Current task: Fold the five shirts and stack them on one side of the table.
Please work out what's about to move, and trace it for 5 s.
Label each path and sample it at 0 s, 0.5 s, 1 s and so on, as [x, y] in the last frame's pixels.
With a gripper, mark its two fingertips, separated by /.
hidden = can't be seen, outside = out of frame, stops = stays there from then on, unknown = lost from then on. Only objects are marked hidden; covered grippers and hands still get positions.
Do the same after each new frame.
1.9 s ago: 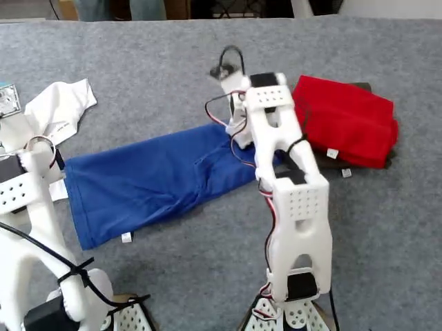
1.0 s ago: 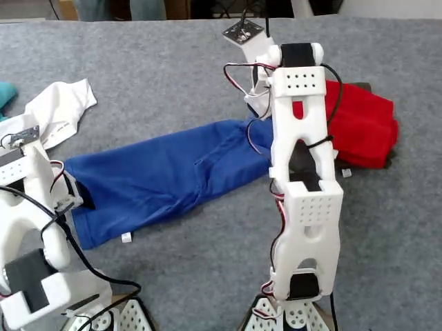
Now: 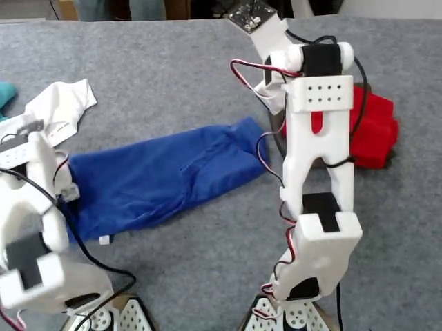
blue shirt: [157, 179] [190, 172] [205, 159] [212, 154] [215, 156] [218, 159] [218, 158] [219, 157] stops
left gripper: [75, 214]/[70, 216] [144, 175]/[139, 176] [202, 160]/[198, 160] [241, 152]/[236, 150] [256, 139]/[244, 135] [206, 127]/[189, 124] [135, 140]/[122, 139] [135, 149]/[125, 147] [152, 144]/[144, 143] [164, 139]/[158, 138] [164, 135]/[156, 134]
right gripper: [281, 119]/[290, 114] [331, 128]/[344, 126] [367, 170]/[379, 170] [381, 188]/[393, 188] [369, 183]/[381, 183] [313, 162]/[325, 161] [263, 149]/[272, 145] [284, 162]/[292, 159] [282, 162]/[289, 160] [281, 164]/[289, 162] [294, 148]/[303, 146]

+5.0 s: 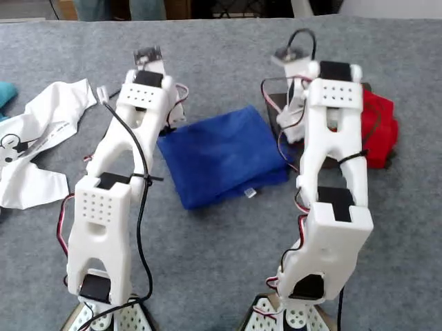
blue shirt: [222, 158] [222, 158] [222, 159] [222, 159] [222, 159] [229, 161] [231, 162] [230, 162] [223, 161] stops
left gripper: [164, 135]/[156, 134] [157, 140]/[149, 139] [158, 165]/[147, 164] [163, 154]/[151, 153] [166, 145]/[156, 144] [168, 144]/[158, 143] [163, 144]/[153, 143] [174, 146]/[163, 146] [151, 150]/[142, 149] [141, 147]/[131, 147] [131, 143]/[120, 146]
right gripper: [294, 148]/[303, 146] [262, 127]/[270, 124] [251, 128]/[259, 125] [261, 116]/[270, 114] [269, 144]/[278, 141] [281, 178]/[289, 175] [288, 174]/[296, 172] [296, 181]/[306, 178] [290, 184]/[300, 182] [265, 174]/[276, 175] [240, 164]/[252, 168]

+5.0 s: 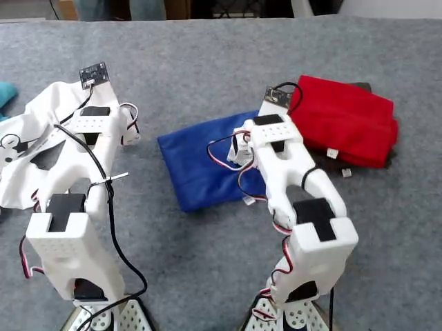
blue shirt: [221, 161] [222, 159] [211, 152] [279, 122] [325, 123] [335, 124] stops
white printed T-shirt: [33, 145] [33, 145] [33, 145] [33, 145] [33, 145] [33, 145] [33, 145] [40, 150] [92, 179] [143, 191] [146, 199]
left gripper: [131, 143]/[120, 146] [131, 143]/[120, 146] [131, 143]/[120, 146] [129, 144]/[118, 146] [129, 144]/[118, 146] [109, 127]/[94, 131] [30, 154]/[14, 165] [33, 159]/[28, 162] [166, 172]/[160, 170] [204, 209]/[193, 197] [118, 123]/[87, 131]
right gripper: [240, 164]/[252, 168] [247, 162]/[252, 163] [244, 143]/[249, 144] [306, 112]/[311, 113] [356, 119]/[361, 121] [374, 110]/[385, 115] [374, 105]/[387, 111] [337, 94]/[352, 98] [335, 92]/[349, 96] [314, 88]/[329, 91] [261, 88]/[278, 88]

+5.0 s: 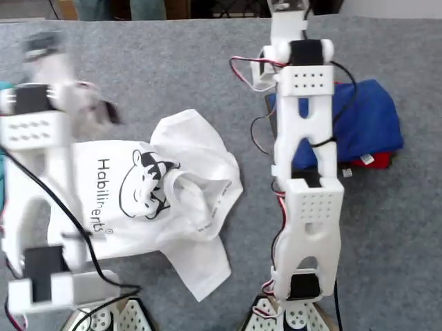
white printed T-shirt: [146, 199] [147, 200] [147, 201] [144, 196] [141, 192] [141, 192] [141, 199] [139, 205] [138, 203] [138, 201] [137, 198]
left gripper: [118, 123]/[87, 131] [88, 145]/[71, 150] [66, 167]/[60, 169] [58, 148]/[52, 150] [57, 116]/[43, 128] [68, 167]/[60, 171] [66, 214]/[59, 222] [23, 202]/[13, 215] [24, 190]/[15, 200] [39, 181]/[31, 187] [54, 173]/[48, 174]
right gripper: [261, 88]/[278, 88] [223, 108]/[240, 106] [194, 122]/[211, 118] [200, 120]/[213, 117] [204, 123]/[212, 121] [206, 122]/[214, 120] [207, 122]/[215, 120] [207, 122]/[215, 120] [209, 122]/[217, 120] [211, 121]/[220, 119] [214, 120]/[223, 119]

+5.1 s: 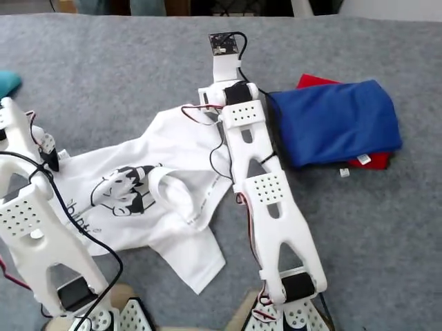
white printed T-shirt: [137, 197] [136, 197] [134, 197] [133, 197] [134, 204] [135, 206] [136, 207] [136, 208] [136, 208] [134, 207] [122, 204]
left gripper: [57, 171]/[51, 171] [45, 172]/[39, 174] [32, 174]/[26, 176] [20, 202]/[12, 206] [21, 227]/[14, 232] [27, 210]/[17, 218] [34, 184]/[20, 196] [36, 171]/[20, 186] [37, 174]/[23, 186] [29, 179]/[24, 183] [10, 179]/[7, 183]
right gripper: [215, 120]/[223, 119] [215, 120]/[223, 119] [215, 120]/[223, 119] [215, 120]/[223, 119] [214, 121]/[223, 119] [214, 121]/[222, 119] [214, 121]/[222, 119] [214, 121]/[222, 119] [214, 121]/[222, 119] [213, 120]/[222, 119] [206, 118]/[220, 116]

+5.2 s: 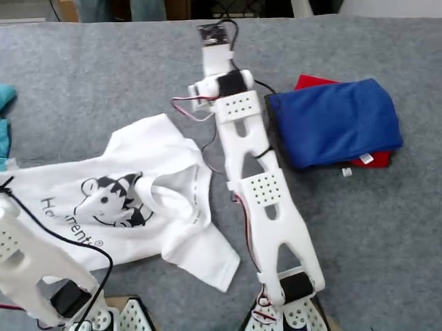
white printed T-shirt: [117, 203] [123, 208] [123, 209] [125, 212] [126, 214] [126, 214] [126, 214] [126, 214] [143, 190] [172, 150] [200, 110]
left gripper: [2, 179]/[0, 183] [14, 189]/[9, 192] [19, 186]/[14, 190] [9, 189]/[3, 192] [9, 189]/[3, 192] [9, 189]/[3, 192] [9, 189]/[3, 192] [9, 189]/[3, 192] outside outside outside
right gripper: [203, 117]/[220, 114] [174, 137]/[192, 131] [178, 154]/[190, 149] [190, 182]/[198, 179] [198, 155]/[213, 150] [170, 147]/[187, 140] [166, 149]/[179, 144] [170, 152]/[178, 148] [208, 118]/[218, 118] [268, 60]/[285, 65] [329, 3]/[352, 12]

